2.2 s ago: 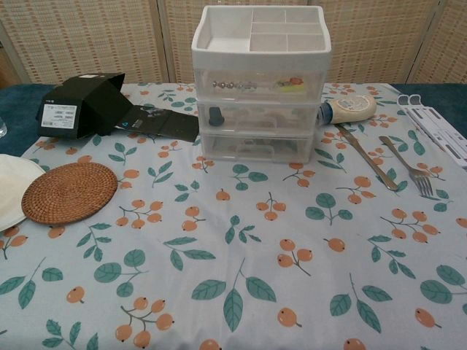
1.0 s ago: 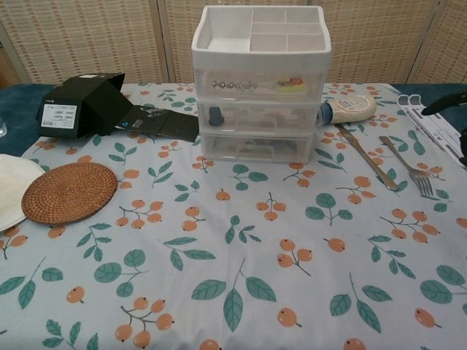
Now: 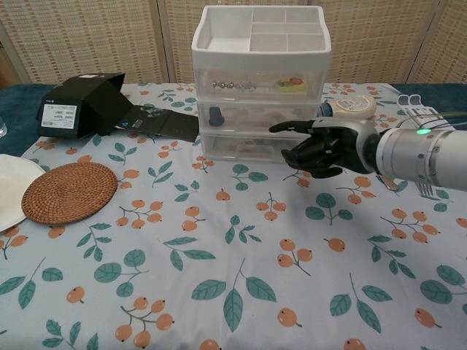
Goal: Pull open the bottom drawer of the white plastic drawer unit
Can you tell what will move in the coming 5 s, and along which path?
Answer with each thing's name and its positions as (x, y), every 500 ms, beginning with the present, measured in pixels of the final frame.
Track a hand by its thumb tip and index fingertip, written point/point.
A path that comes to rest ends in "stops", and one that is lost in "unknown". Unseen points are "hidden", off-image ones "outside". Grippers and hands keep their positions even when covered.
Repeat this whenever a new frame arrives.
five-fingered robot hand: (282, 152)/(270, 130) (254, 149)/(245, 128) (246, 149)/(238, 130) (243, 149)/(236, 130) (243, 152)/(234, 133) (248, 159)/(235, 139) (264, 159)/(247, 134) (305, 135)/(282, 104) (318, 139)/(296, 109) (315, 140)/(293, 112) (311, 140)/(290, 119)

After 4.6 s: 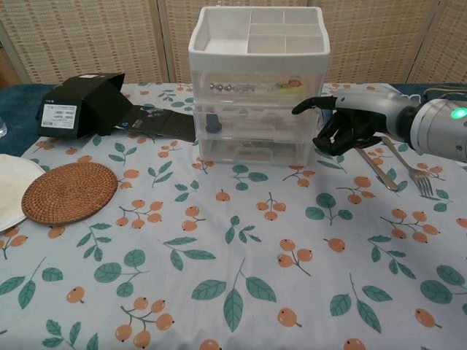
clear plastic drawer: (256, 117) (255, 120) (253, 129) (251, 137) (252, 144) (252, 147) stops
small dark bottle: (213, 123) (212, 125) (209, 133) (205, 143) (204, 153) (204, 157) stops
five-fingered robot hand: (314, 140)/(293, 112) (310, 140)/(289, 121) (313, 147)/(290, 131) (316, 156)/(290, 141) (324, 166)/(295, 149) (332, 157)/(299, 137) (334, 123)/(296, 109) (336, 90)/(296, 101) (331, 112)/(302, 125) (330, 120)/(307, 132) (327, 128)/(306, 139)

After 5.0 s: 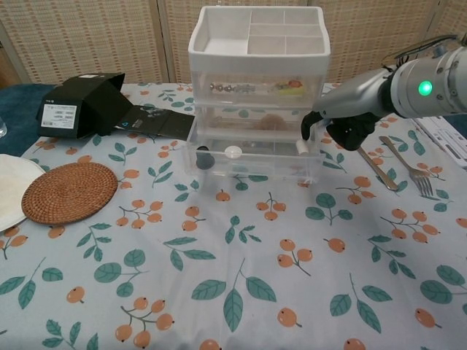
clear plastic drawer: (252, 148) (248, 147) (248, 147) (248, 147) (245, 149) (241, 148) (239, 147) stops
small white cylindrical cap: (302, 147) (288, 156) (275, 168) (275, 168) (271, 171) (265, 170) (261, 169) (255, 165) (250, 163) stops
small dark bottle: (204, 158) (200, 156) (200, 156) (200, 156) (197, 157) (193, 154) (190, 152) stops
five-fingered robot hand: (327, 128)/(306, 139) (301, 135)/(277, 149) (302, 135)/(277, 151) (308, 144)/(282, 161) (304, 149)/(281, 168) (297, 148)/(273, 167) (298, 151)/(272, 172) (294, 149)/(269, 169) (286, 131)/(260, 150) (275, 96)/(247, 116) (255, 83)/(228, 101)

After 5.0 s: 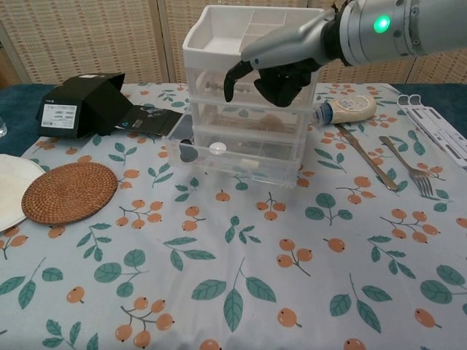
five-fingered robot hand: (255, 83)/(228, 101) (254, 107)/(219, 99) (255, 128)/(212, 102) (261, 143)/(214, 117) (267, 153)/(225, 136) (266, 160)/(226, 145) (265, 165)/(226, 152) (263, 169)/(229, 157) (263, 172)/(237, 159) (263, 173)/(245, 160) (258, 167)/(243, 153)

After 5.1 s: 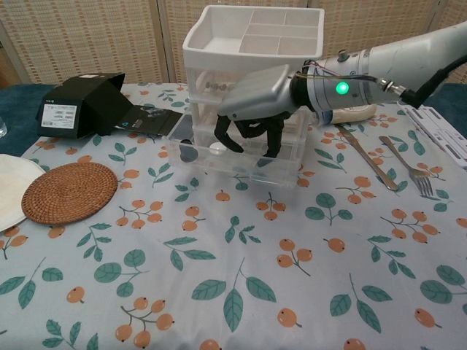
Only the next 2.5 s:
small white cylindrical cap: (249, 159) (248, 126) (299, 166) (305, 209) (303, 228) (319, 246)
five-fingered robot hand: (258, 166)/(242, 151) (258, 135)/(242, 117) (309, 174)/(292, 155) (314, 217)/(297, 200) (312, 213)/(286, 201) (375, 177)/(340, 160)

